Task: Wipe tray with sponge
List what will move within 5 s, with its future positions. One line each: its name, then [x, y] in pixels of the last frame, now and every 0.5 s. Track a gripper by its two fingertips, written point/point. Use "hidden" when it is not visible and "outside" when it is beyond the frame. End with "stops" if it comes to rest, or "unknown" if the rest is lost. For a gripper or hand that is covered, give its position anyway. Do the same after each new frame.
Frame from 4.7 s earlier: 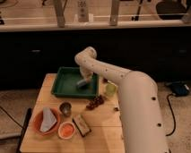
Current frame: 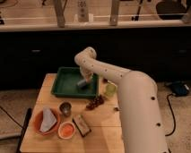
blue sponge: [84, 83] [81, 82] [78, 85] [81, 87] [82, 84] [77, 84] [78, 86] [81, 86] [83, 81] [84, 82] [85, 83]
robot's right gripper: [87, 82]/[86, 81] [85, 81]/[84, 80] [80, 84]/[79, 82] [85, 87]/[83, 86] [87, 82]/[86, 81] [79, 81]/[78, 80] [79, 87]/[78, 86] [87, 84]/[86, 83] [84, 79]/[82, 77] [76, 84]/[75, 83] [84, 86]/[83, 85]

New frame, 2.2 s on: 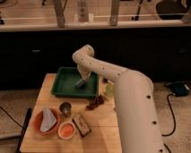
blue sponge: [81, 82] [74, 85] [80, 88] [82, 83] [83, 81] [85, 83] [86, 84] [84, 84] [80, 85] [77, 86] [84, 83]
robot's right gripper: [85, 80]/[84, 79] [78, 83]/[76, 82] [83, 88]/[82, 87] [87, 81]/[86, 80] [79, 80]/[78, 78] [77, 85]/[76, 84] [88, 84]/[87, 83] [86, 80]/[85, 79] [76, 81]/[74, 80] [80, 84]/[79, 83] [93, 83]/[91, 82]

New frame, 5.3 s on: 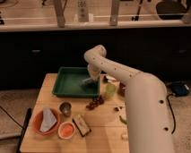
blue sponge: [89, 81] [84, 80] stops
robot's right gripper: [94, 80]/[92, 79] [88, 78]/[87, 76] stops

